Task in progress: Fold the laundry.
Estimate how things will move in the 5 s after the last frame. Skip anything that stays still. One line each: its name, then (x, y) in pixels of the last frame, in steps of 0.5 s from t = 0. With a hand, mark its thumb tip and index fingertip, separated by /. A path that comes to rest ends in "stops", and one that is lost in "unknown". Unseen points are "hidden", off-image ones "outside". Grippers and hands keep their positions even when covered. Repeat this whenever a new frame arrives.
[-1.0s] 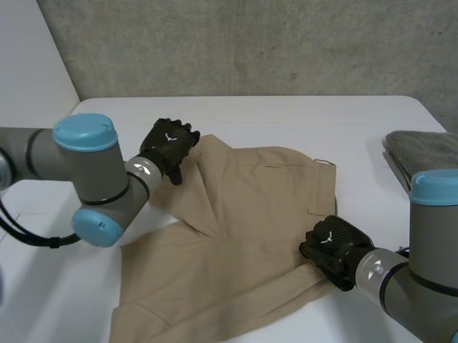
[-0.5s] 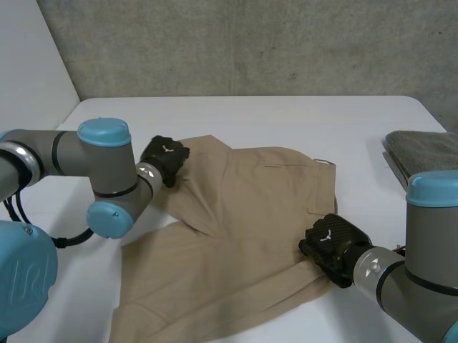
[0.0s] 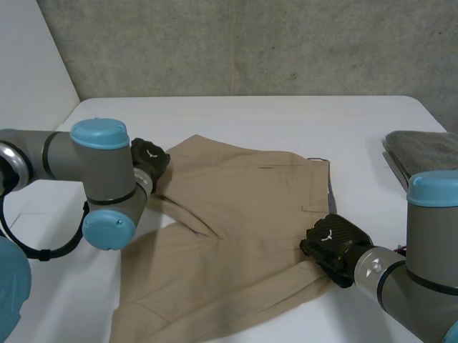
khaki shorts: (224, 237) (228, 233) (232, 231) (243, 234) (264, 223) (270, 209) (270, 209) (270, 209) (280, 210) (292, 220) (256, 226)
left gloved robot hand: (155, 190)/(168, 159) (145, 270)/(167, 215) (138, 319)/(164, 258) (141, 298)/(166, 251) (170, 221)/(189, 187) (203, 156)/(215, 121) (168, 212)/(184, 163) (151, 221)/(164, 180) (143, 220)/(158, 172) (144, 208)/(156, 144) (167, 184)/(173, 115)
right gloved robot hand: (320, 266)/(302, 247) (328, 259)/(306, 229) (334, 257)/(309, 221) (352, 261)/(323, 229) (366, 230)/(340, 202) (360, 183)/(343, 129) (353, 243)/(330, 186) (353, 253)/(334, 203) (378, 235)/(364, 202) (359, 200)/(335, 167) (244, 253)/(200, 200)

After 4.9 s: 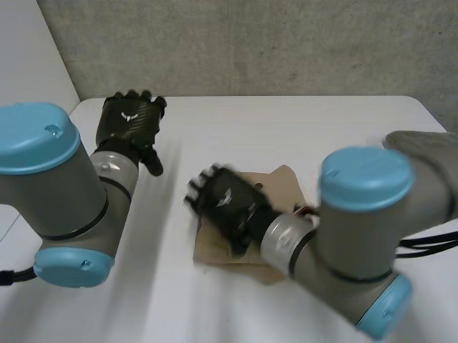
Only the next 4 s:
khaki shorts: (256, 226) (256, 226) (256, 226) (256, 226) (256, 226) (256, 222) (287, 178) (373, 148) (431, 133)
left gloved robot hand: (157, 173)/(162, 102) (207, 227)/(214, 165) (228, 228)/(241, 164) (230, 193)/(252, 121) (230, 182)/(258, 107) (229, 185)/(256, 111) (224, 183)/(250, 110) (220, 184)/(245, 112) (218, 185)/(242, 114)
right gloved robot hand: (237, 253)/(189, 200) (273, 252)/(245, 199) (298, 253)/(278, 195) (315, 256)/(296, 189) (299, 276)/(279, 208) (289, 258)/(272, 216) (321, 189)/(305, 157) outside outside

